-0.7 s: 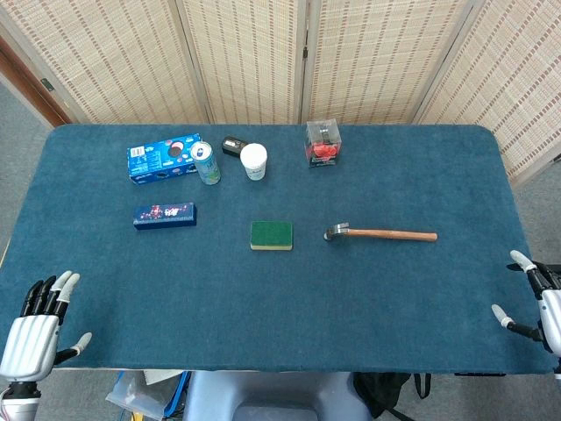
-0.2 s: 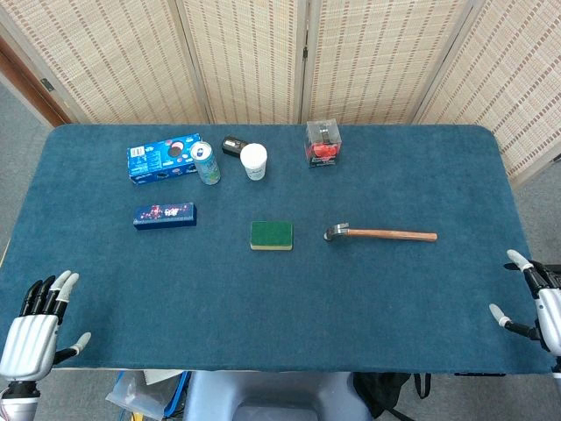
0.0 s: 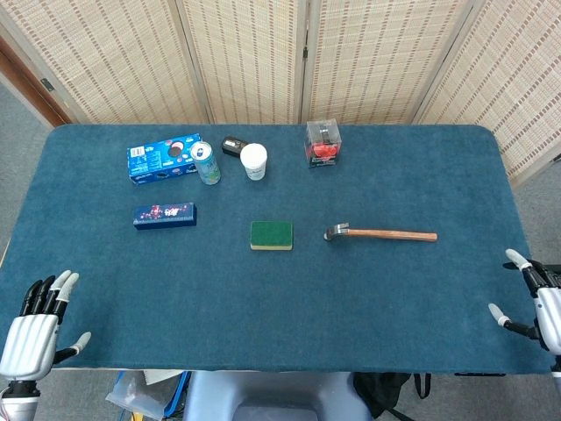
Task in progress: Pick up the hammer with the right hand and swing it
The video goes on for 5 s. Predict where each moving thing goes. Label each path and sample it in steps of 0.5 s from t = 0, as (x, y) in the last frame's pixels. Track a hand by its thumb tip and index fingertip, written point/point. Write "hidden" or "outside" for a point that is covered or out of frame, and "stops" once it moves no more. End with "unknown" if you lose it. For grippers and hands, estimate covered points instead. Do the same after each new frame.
claw hammer with wooden handle: (379, 233) (379, 233) (379, 233) (379, 233) (379, 233) (377, 232) (381, 228) (380, 223) (376, 216) (360, 214) (344, 218)
left hand: (89, 334)/(76, 275) (87, 334)/(74, 275) (80, 338)/(65, 278) (72, 343)/(54, 283) (68, 343)/(48, 284) (66, 345)/(46, 286) (66, 345)/(46, 286) (66, 345)/(46, 286) (67, 345)/(47, 286) (63, 347)/(42, 288) (59, 349)/(37, 291)
right hand: (490, 305)/(508, 251) (470, 288)/(478, 235) (428, 267)/(427, 221) (380, 244)/(370, 206) (363, 244)/(354, 216) (359, 239)/(352, 222) (359, 231)/(354, 219) (357, 227)/(352, 217) (351, 218)/(346, 206) (333, 217)/(326, 205) (317, 223)/(310, 211)

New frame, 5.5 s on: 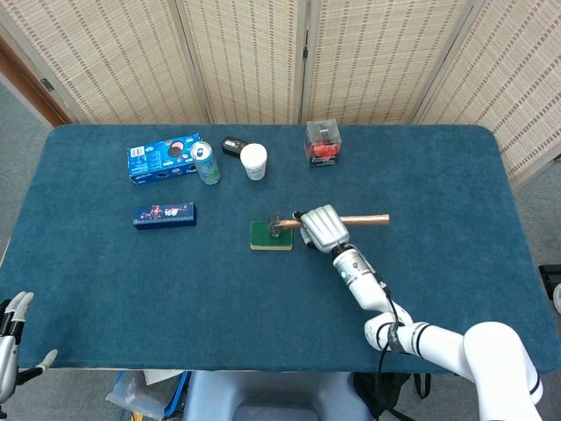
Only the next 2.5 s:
claw hammer with wooden handle: (328, 223) (328, 217) (335, 219) (362, 206) (396, 217) (394, 227)
left hand: (55, 352)/(32, 294) (58, 350)/(35, 293) (58, 351)/(35, 294) (61, 350)/(39, 292) (68, 348)/(49, 289) (69, 345)/(49, 286)
right hand: (302, 229)/(295, 218) (303, 223)/(296, 210) (310, 225)/(302, 213) (337, 207)/(330, 195) (370, 216)/(363, 203) (394, 229)/(396, 179)

